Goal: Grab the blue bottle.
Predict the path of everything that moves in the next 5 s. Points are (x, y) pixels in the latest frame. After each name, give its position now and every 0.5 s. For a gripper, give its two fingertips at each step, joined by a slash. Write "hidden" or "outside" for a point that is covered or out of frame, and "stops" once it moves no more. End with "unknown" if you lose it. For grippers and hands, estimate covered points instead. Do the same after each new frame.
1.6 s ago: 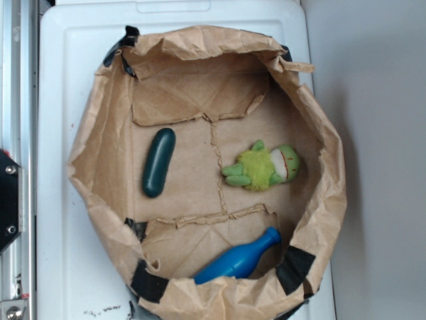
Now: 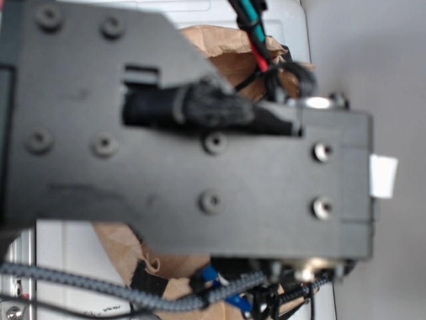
blue plastic bottle: hidden hidden (232, 264) (232, 266) (232, 268) (233, 272) (236, 277) (236, 283) (236, 283) (221, 271) (221, 262)
brown paper bag: (209, 175) (210, 177) (210, 179) (211, 177) (211, 175) (212, 176) (213, 179) (217, 181) (217, 181) (213, 175) (213, 175)
black robot gripper: (256, 183)/(263, 243) (260, 178)/(268, 233) (263, 173)/(273, 223) (254, 191)/(264, 240) (245, 209)/(255, 257) (242, 225)/(252, 271) (245, 240)/(253, 283) (267, 248)/(274, 287) (266, 257)/(272, 287) (258, 250)/(262, 276) (258, 250)/(262, 275)

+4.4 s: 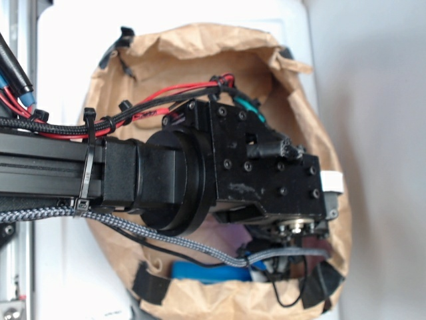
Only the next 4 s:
blue plastic bottle: (221, 273) (221, 264) (219, 272) (217, 283) (221, 284) (224, 292) stops
brown paper bag: (213, 175) (213, 175) (212, 175) (211, 175) (212, 178) (212, 181) (213, 185) (214, 189) (214, 192)
black robot gripper: (258, 250)/(262, 277) (258, 250)/(262, 275) (246, 253)/(247, 286) (233, 258)/(233, 298) (230, 264)/(232, 304) (227, 277)/(229, 312) (229, 280)/(229, 312) (231, 279)/(232, 309) (233, 279)/(233, 308)

